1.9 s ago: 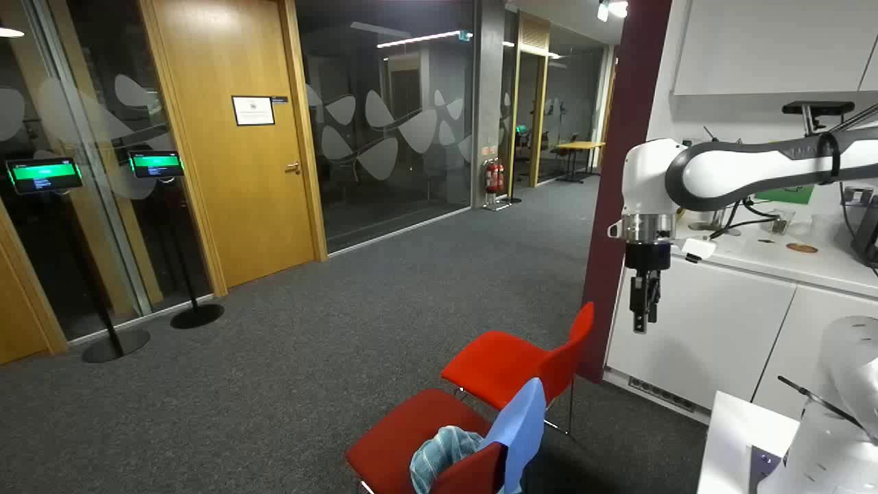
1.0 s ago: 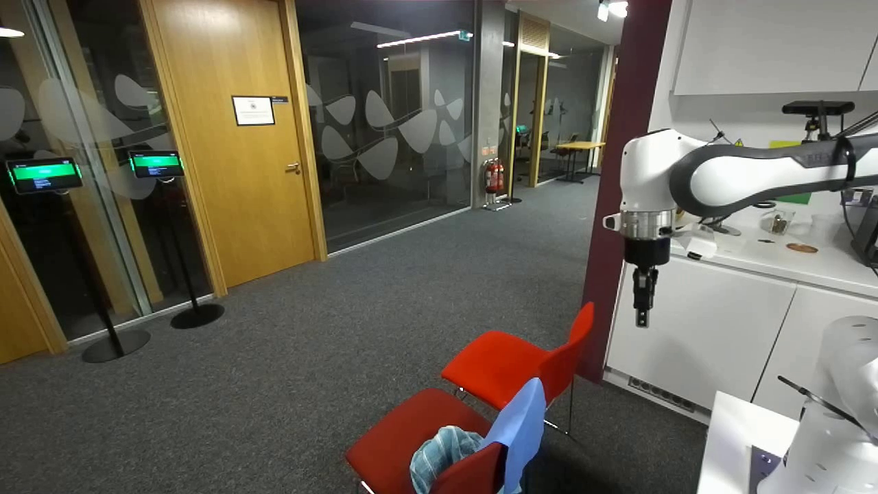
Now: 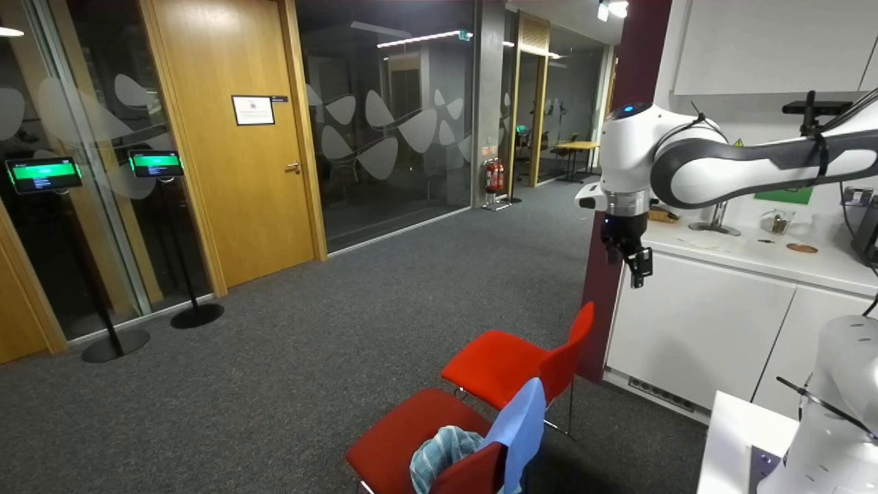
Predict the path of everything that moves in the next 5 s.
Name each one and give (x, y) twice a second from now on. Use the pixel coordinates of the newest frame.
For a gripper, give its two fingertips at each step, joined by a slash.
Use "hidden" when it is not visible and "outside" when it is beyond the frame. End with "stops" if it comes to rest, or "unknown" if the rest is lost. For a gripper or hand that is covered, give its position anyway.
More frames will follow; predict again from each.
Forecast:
gripper: (612, 263)/(634, 286) (607, 264)/(631, 287) (568, 268)/(599, 289) (537, 299)/(571, 310) (527, 324)/(559, 326) (523, 328)/(556, 330) (510, 359)/(543, 363) (509, 392)/(541, 402) (522, 413)/(551, 428) (527, 399)/(549, 419) (527, 401)/(550, 420)

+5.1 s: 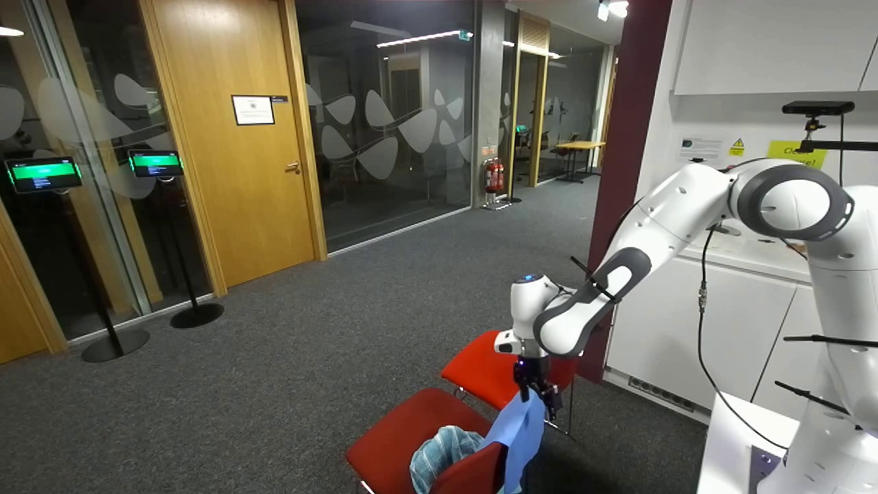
blue cloth: (517, 431) (517, 431) (517, 431) (517, 431) (517, 431) (517, 431) (518, 430) (519, 428) (521, 422) (531, 408) (538, 390)
gripper: (525, 400)/(549, 419) (513, 399)/(538, 417) (510, 410)/(537, 425) (510, 413)/(536, 428) (508, 410)/(532, 424) (509, 411)/(529, 422) (517, 416)/(523, 419) (518, 409)/(518, 410) (523, 395)/(524, 396) (536, 384)/(537, 384) (553, 375)/(553, 375)

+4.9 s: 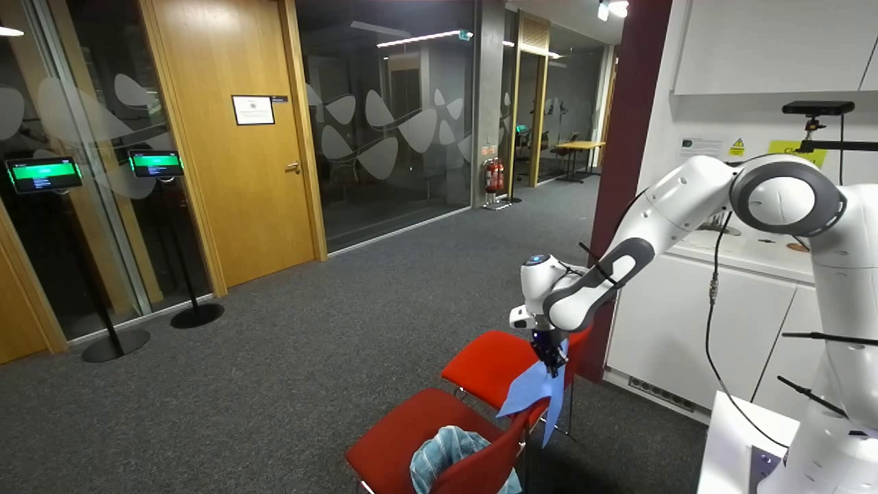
blue cloth: (538, 391) (542, 385) (546, 380) (550, 378) (557, 374) (575, 369) (581, 367) stops
gripper: (551, 376)/(552, 376) (560, 370)/(560, 371) (566, 371)/(566, 371) (566, 372)/(567, 372) (574, 366)/(574, 366) (586, 357)/(586, 357) (591, 353)/(592, 353) (586, 352)/(586, 352) (582, 354)/(582, 354) (585, 356)/(586, 356) (590, 350)/(590, 351)

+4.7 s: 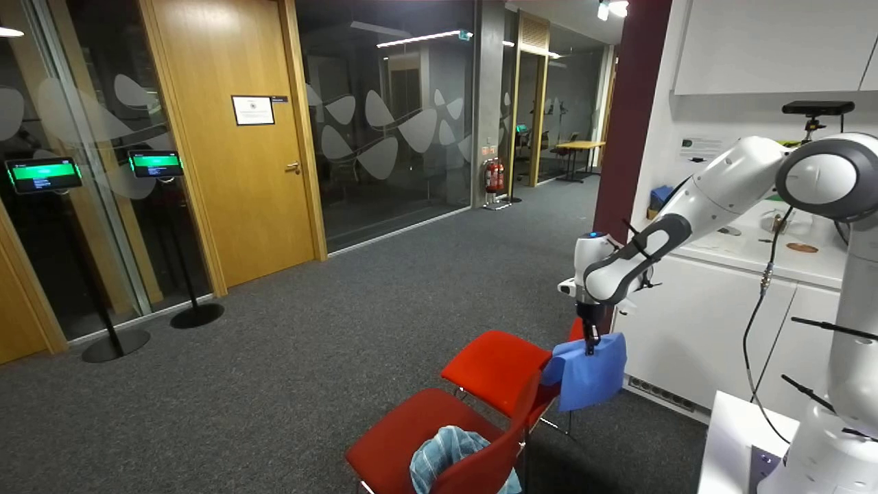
blue cloth: (587, 369) (585, 365) (580, 361) (577, 355) (575, 349) (572, 342) (571, 337) (575, 332) (582, 329) stops
gripper: (589, 353)/(589, 353) (590, 348)/(590, 349) (590, 343)/(590, 343) (591, 339)/(591, 339) (591, 334)/(591, 334) (591, 321)/(591, 321) (590, 315)/(590, 315) (592, 309)/(592, 309) (597, 307)/(597, 307) (601, 304)/(601, 305) (596, 311)/(596, 312)

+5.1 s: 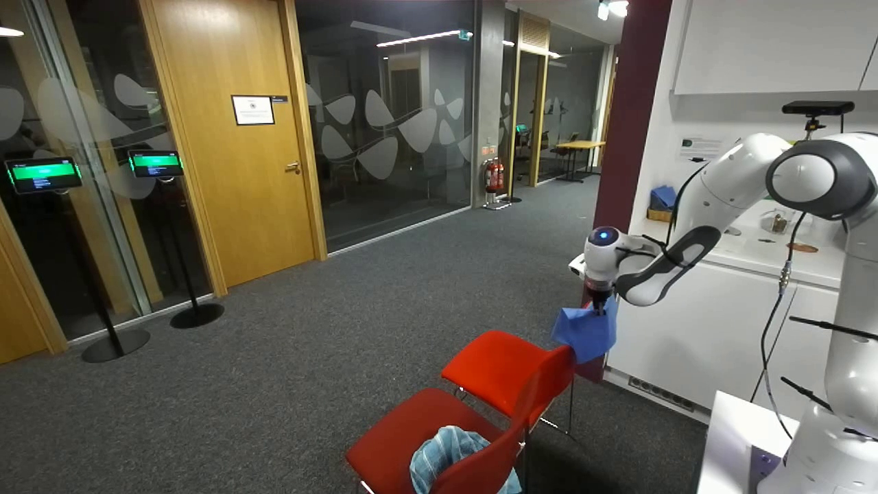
blue cloth: (587, 331) (587, 332) (587, 332) (588, 327) (589, 322) (583, 333) (588, 343) (590, 351) (587, 353) (587, 353) (573, 359)
gripper: (596, 313)/(596, 313) (596, 316)/(596, 316) (595, 313)/(595, 313) (589, 295)/(589, 295) (583, 301)/(583, 302) (577, 312)/(577, 313) (579, 322)/(580, 322) (578, 331)/(578, 331) (576, 331)/(576, 332) (575, 327)/(577, 334) (575, 319)/(580, 337)

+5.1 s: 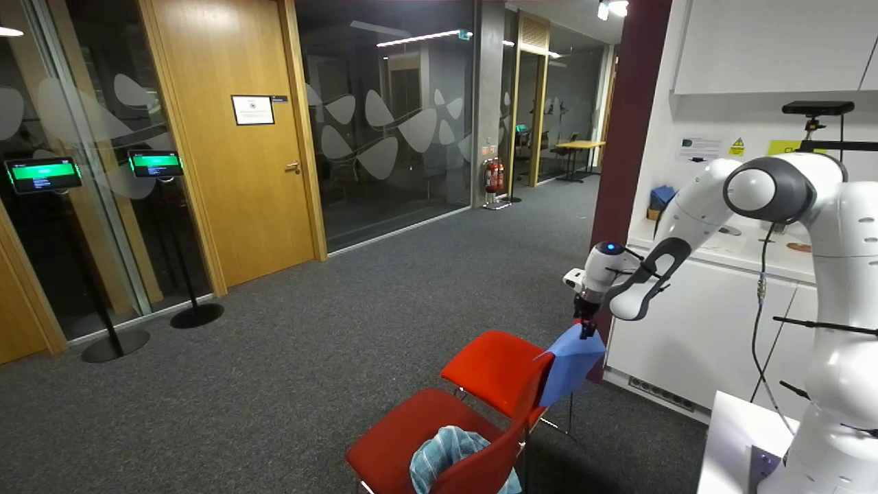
gripper: (575, 318)/(581, 337) (574, 318)/(581, 337) (578, 315)/(586, 336) (595, 320)/(598, 342) (600, 322)/(599, 344) (603, 324)/(601, 346) (602, 324)/(601, 346) (599, 330)/(596, 351) (610, 347)/(597, 361) (627, 342)/(610, 350) (608, 331)/(594, 335)

